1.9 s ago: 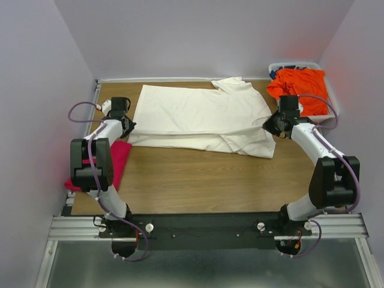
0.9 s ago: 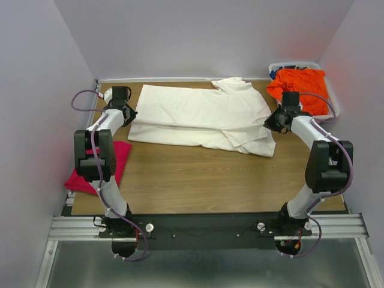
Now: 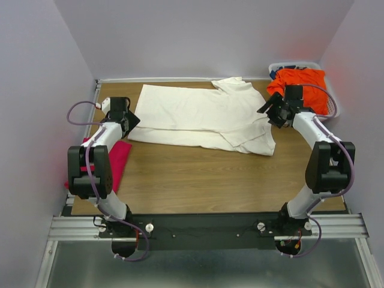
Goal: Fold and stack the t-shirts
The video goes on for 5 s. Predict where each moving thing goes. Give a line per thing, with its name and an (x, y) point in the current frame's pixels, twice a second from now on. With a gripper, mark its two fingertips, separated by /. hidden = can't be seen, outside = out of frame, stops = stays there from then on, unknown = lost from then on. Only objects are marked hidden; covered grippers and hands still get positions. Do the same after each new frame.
white t-shirt: (205, 117) (205, 117) (205, 117) (205, 117) (205, 117) (205, 117) (205, 117) (207, 120) (208, 124) stops
robot's left gripper: (127, 131)/(136, 123) (130, 145)/(138, 136) (125, 144)/(131, 135) (131, 140)/(136, 134) (132, 141)/(135, 137) (132, 140)/(134, 138) (133, 139)/(133, 139) (134, 143)/(134, 143) (133, 153)/(133, 153) (129, 147)/(135, 140) (140, 143)/(146, 137)
robot's right gripper: (258, 112)/(268, 121) (254, 133)/(264, 142) (257, 136)/(267, 145) (268, 145)/(276, 153) (267, 150)/(274, 158) (266, 150)/(272, 157) (269, 154)/(270, 154) (278, 150)/(278, 150) (286, 153)/(286, 153) (278, 144)/(283, 148) (259, 142)/(264, 146)

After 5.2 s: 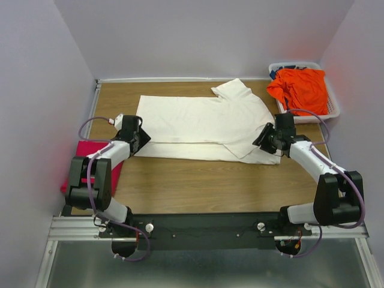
robot's left gripper: (140, 145)/(148, 138) (142, 137)/(149, 131) (144, 134)/(150, 128) (146, 132)/(151, 127) (146, 131)/(151, 126) (147, 129)/(152, 125) (148, 129)/(152, 124) (140, 128)/(144, 123) (139, 132)/(143, 126) (139, 132)/(142, 129) (138, 130)/(139, 128)
robot's right gripper: (254, 143)/(260, 147) (250, 144)/(257, 149) (248, 147)/(254, 150) (246, 149)/(252, 152) (247, 148)/(247, 148) (244, 132)/(244, 132) (242, 125)/(242, 125) stops

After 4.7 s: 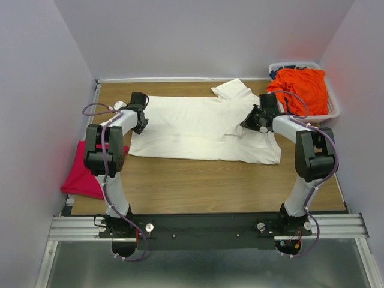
robot's left gripper: (139, 131)/(141, 128) (137, 132)/(139, 130) (138, 131)/(138, 131) (136, 132)/(136, 132) (134, 129)/(137, 124) (135, 131)/(138, 127) (137, 129)/(137, 129) (136, 129)/(136, 129) (131, 131)/(131, 131) (130, 129)/(130, 129) (129, 128)/(129, 128)
robot's right gripper: (241, 125)/(241, 125) (241, 125)/(241, 125) (241, 126)/(241, 126) (241, 124)/(241, 124) (241, 124)/(241, 124) (241, 124)/(241, 124) (242, 125)/(242, 125) (242, 123)/(242, 123) (243, 119)/(243, 119) (242, 117)/(242, 117) (240, 121)/(240, 121)

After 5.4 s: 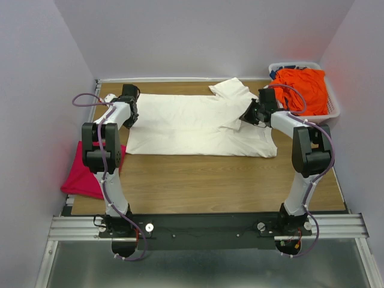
white t-shirt: (203, 122) (203, 122) (203, 122) (203, 122) (203, 122) (204, 121) (204, 122) (204, 122) (206, 125) (207, 129) (208, 134)
robot's left gripper: (127, 127)/(129, 125) (127, 124)/(134, 116) (154, 129)/(163, 124) (165, 136)/(173, 131) (163, 141)/(171, 136) (162, 144)/(170, 140) (162, 143)/(170, 139) (162, 143)/(170, 139) (166, 146)/(174, 142) (165, 157)/(173, 152) (163, 148)/(172, 145)
robot's right gripper: (241, 118)/(241, 118) (239, 114)/(240, 115) (251, 125)/(255, 127) (259, 138)/(263, 141) (269, 146)/(273, 149) (273, 145)/(273, 145) (273, 145)/(278, 147) (245, 126)/(252, 128) (240, 142)/(247, 145) (247, 154)/(254, 157) (248, 148)/(253, 151)

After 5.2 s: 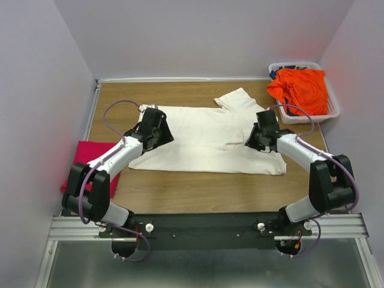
robot's left gripper: (164, 141)/(173, 138) (164, 141)/(173, 139) (164, 141)/(173, 138) (164, 142)/(173, 139) (165, 141)/(173, 138) (164, 140)/(172, 136) (138, 92)/(145, 86) (133, 102)/(140, 99) (132, 104)/(137, 102) (135, 105)/(136, 104) (136, 104)/(136, 104)
robot's right gripper: (246, 145)/(248, 146) (241, 145)/(242, 145) (236, 138)/(237, 138) (229, 135)/(232, 136) (220, 131)/(227, 133) (216, 130)/(226, 133) (214, 109)/(226, 112) (222, 91)/(234, 93) (226, 88)/(238, 90) (230, 85)/(242, 88) (234, 88)/(245, 91)

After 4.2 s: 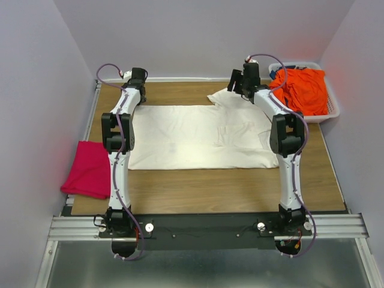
robot's left gripper: (133, 106)/(137, 104) (136, 104)/(136, 104) (136, 104)/(136, 104) (136, 103)/(136, 103) (136, 103)/(136, 103) (137, 103)/(137, 103) (137, 103)/(137, 103) (131, 95)/(131, 95) (129, 91)/(133, 89) (134, 102)/(138, 100) (137, 102)/(140, 101)
robot's right gripper: (228, 87)/(239, 90) (232, 87)/(243, 89) (234, 89)/(244, 91) (236, 91)/(245, 94) (232, 91)/(239, 93) (233, 94)/(233, 94) (236, 93)/(236, 93) (241, 85)/(241, 85) stops

